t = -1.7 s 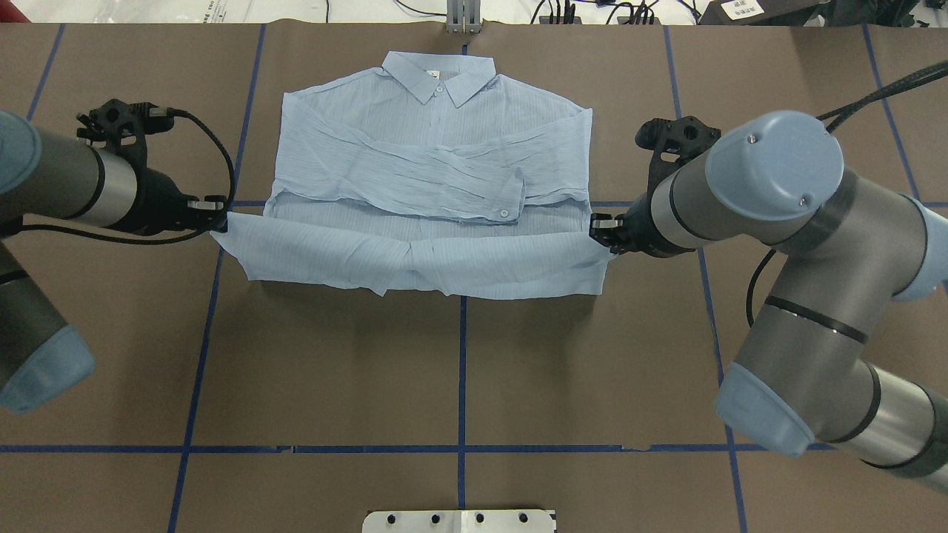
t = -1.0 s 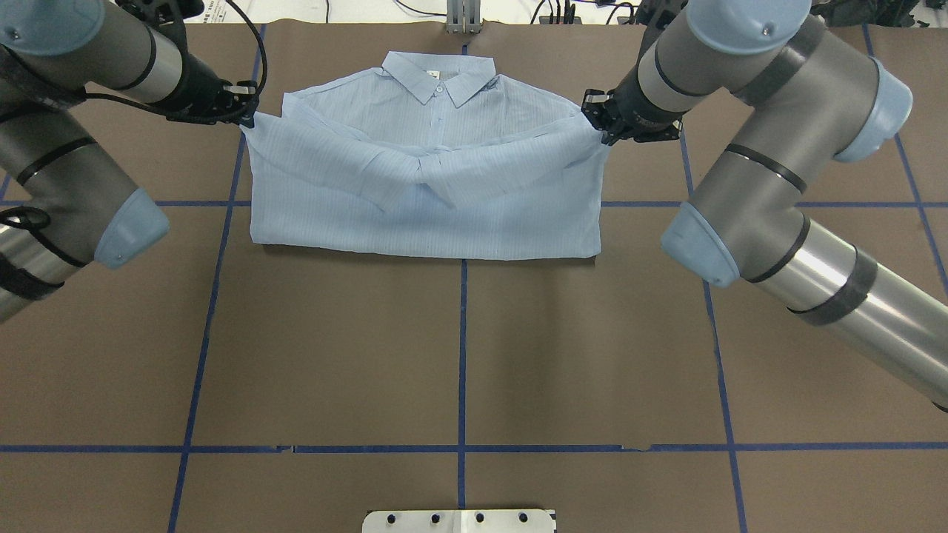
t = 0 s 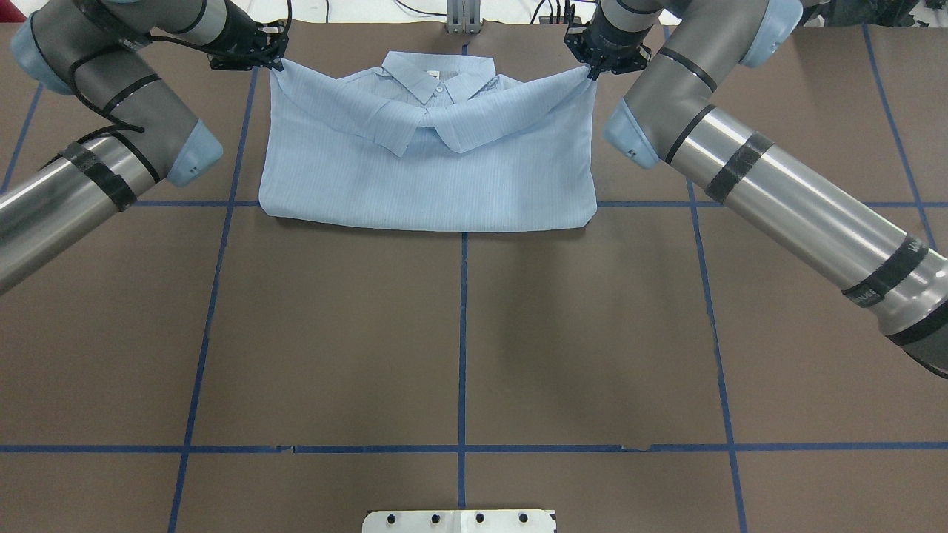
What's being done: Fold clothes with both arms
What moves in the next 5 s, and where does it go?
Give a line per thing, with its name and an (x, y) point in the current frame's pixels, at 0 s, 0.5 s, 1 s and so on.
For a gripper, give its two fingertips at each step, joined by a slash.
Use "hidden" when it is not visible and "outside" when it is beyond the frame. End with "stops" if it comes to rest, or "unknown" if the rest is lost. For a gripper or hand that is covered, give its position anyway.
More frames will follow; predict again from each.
light blue shirt: (430, 150) (430, 150) (430, 151) (430, 151) (430, 151) (430, 151) (430, 152) (438, 158) (485, 194) (548, 262) (588, 350)
robot's left gripper: (278, 68)/(278, 68) (278, 73)/(278, 73) (279, 73)/(289, 68) (257, 79)/(300, 59) (254, 78)/(299, 57) (256, 78)/(300, 56) (254, 80)/(298, 58) (254, 79)/(298, 56) (253, 84)/(296, 59) (260, 93)/(303, 67) (262, 94)/(306, 68)
robot's right gripper: (593, 75)/(593, 75) (597, 85)/(597, 85) (579, 86)/(592, 90) (565, 93)/(611, 103) (566, 162)/(616, 170) (572, 201)/(615, 207) (584, 208)/(590, 209) (591, 219)/(591, 219) (650, 266)/(650, 266) (695, 382)/(695, 382) (693, 529)/(694, 529)

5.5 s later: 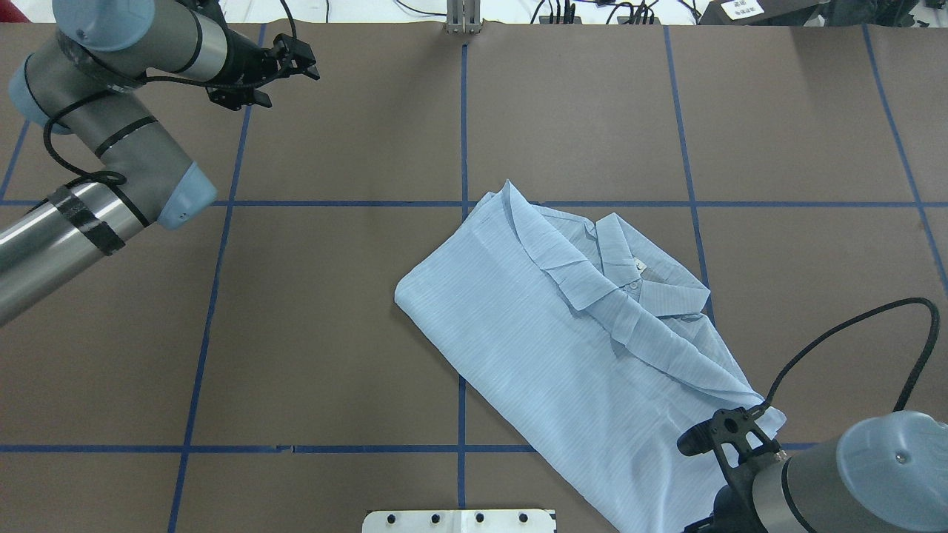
light blue shirt: (591, 358) (591, 358) (591, 358) (591, 358) (589, 357) (570, 346) (524, 318) (502, 279) (495, 263) stops
robot's left gripper: (286, 115)/(330, 91) (351, 191)/(399, 165) (380, 262)/(428, 239) (386, 301)/(430, 283) (403, 300)/(419, 293) (390, 260)/(390, 259) (379, 184)/(380, 184) (397, 129)/(398, 129) (405, 102)/(406, 102) (390, 97)/(420, 89) (340, 122)/(386, 109)
robot's right gripper: (642, 528)/(676, 511) (618, 404)/(674, 391) (628, 343)/(684, 336) (619, 332)/(674, 326) (619, 330)/(675, 324) (623, 324)/(678, 319) (628, 316)/(683, 312) (628, 314)/(684, 311) (629, 310)/(684, 307) (621, 302)/(677, 299) (573, 292)/(632, 289)

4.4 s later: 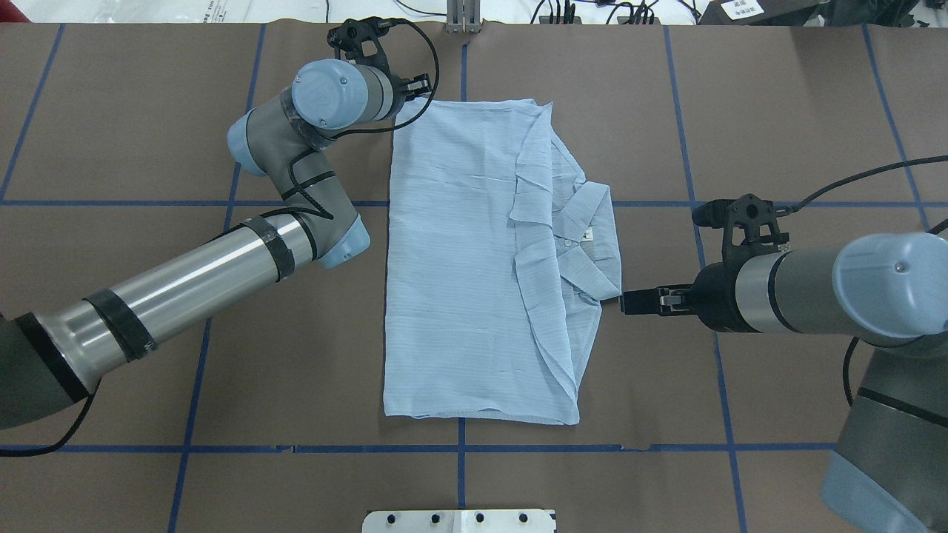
robot's left gripper: (394, 98)/(418, 92) (348, 116)/(393, 103) (297, 150)/(348, 139) (288, 161)/(341, 151) (290, 163)/(343, 153) (297, 165)/(349, 156) (308, 173)/(360, 163) (322, 179)/(375, 169) stops
robot's right gripper: (623, 303)/(679, 300) (582, 289)/(640, 287) (532, 333)/(590, 323) (530, 362)/(585, 349) (539, 370)/(593, 355) (543, 370)/(596, 355) (567, 354)/(620, 337) (647, 346)/(702, 327) (602, 309)/(658, 291) (551, 284)/(603, 266) (551, 284)/(602, 265)

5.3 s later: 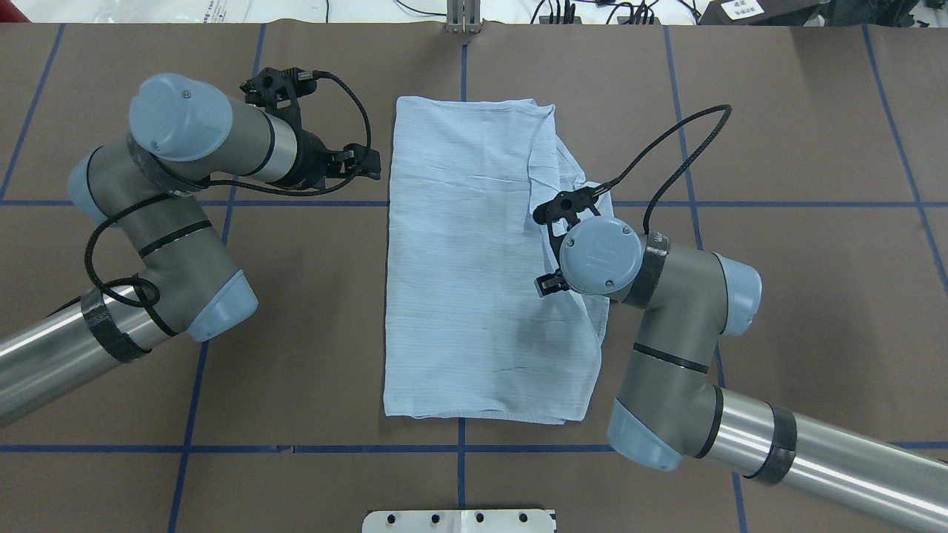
robot's left gripper: (326, 183)/(376, 173) (334, 179)/(384, 169) (339, 179)/(390, 167) (348, 269)/(401, 252) (374, 393)/(430, 372) (371, 415)/(422, 396) (378, 408)/(420, 392) (385, 401)/(417, 389) (388, 396)/(413, 387) stops
robot's right gripper: (559, 283)/(609, 263) (616, 252)/(667, 231) (654, 223)/(706, 200) (647, 239)/(704, 223) (638, 260)/(699, 256) (627, 283)/(687, 279) (625, 288)/(685, 284) stops

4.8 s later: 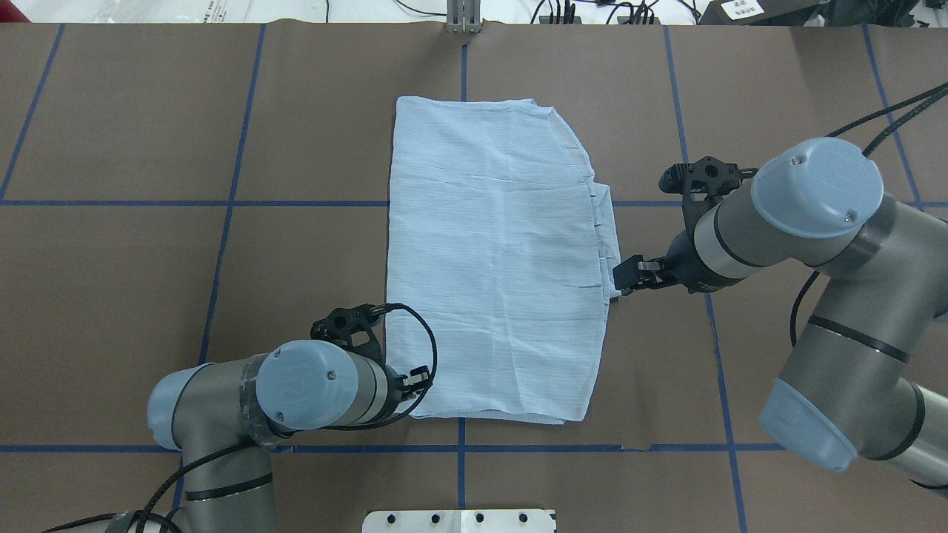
robot's left gripper: (392, 399)/(413, 391) (402, 397)/(404, 396) (408, 393)/(409, 393) (411, 388)/(412, 388) (414, 383)/(415, 383) stops
robot's right gripper: (624, 289)/(685, 287) (622, 292)/(683, 290) (588, 313)/(650, 317) (542, 346)/(600, 366) (535, 365)/(587, 394) (535, 384)/(586, 413) (540, 394)/(592, 422) (539, 396)/(589, 423) (543, 401)/(575, 419) (547, 406)/(564, 415) (549, 404)/(551, 405)

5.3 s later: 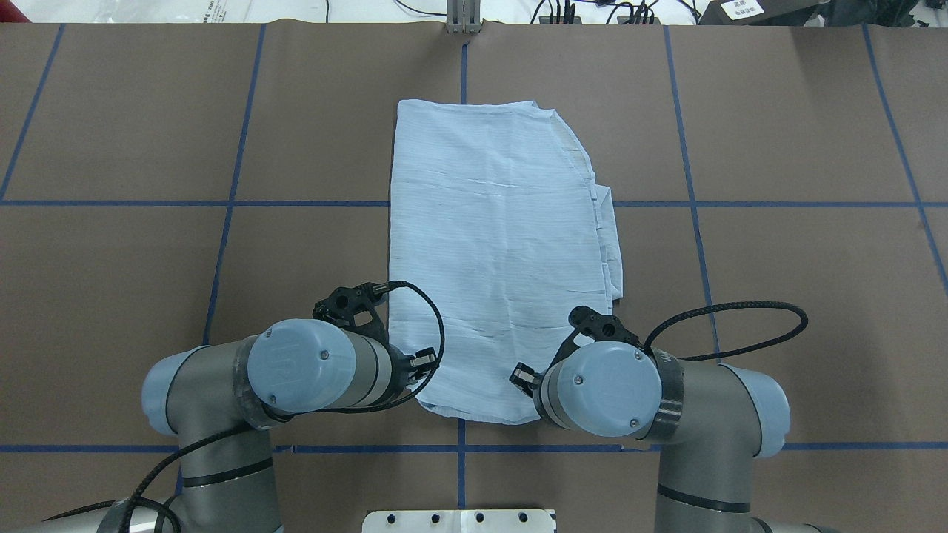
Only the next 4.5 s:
light blue shirt: (498, 264) (497, 269) (492, 296) (484, 323) (478, 312) (478, 297) (477, 281) (478, 274) stops
robot's left gripper: (412, 376)/(413, 376) (409, 387)/(410, 387) (399, 417)/(400, 417) (369, 457)/(370, 457) (373, 383)/(374, 383) (389, 288)/(389, 288) (398, 224)/(398, 224) (397, 197)/(398, 197) (404, 192)/(405, 192) (409, 190)/(409, 190)
robot's right gripper: (544, 399)/(545, 400) (535, 399)/(537, 400) (525, 420)/(527, 422) (517, 460)/(519, 461) (525, 401)/(526, 402) (522, 308)/(524, 309) (519, 241)/(521, 242) (516, 218)/(518, 218) (516, 208)/(518, 209) (508, 202)/(511, 203)

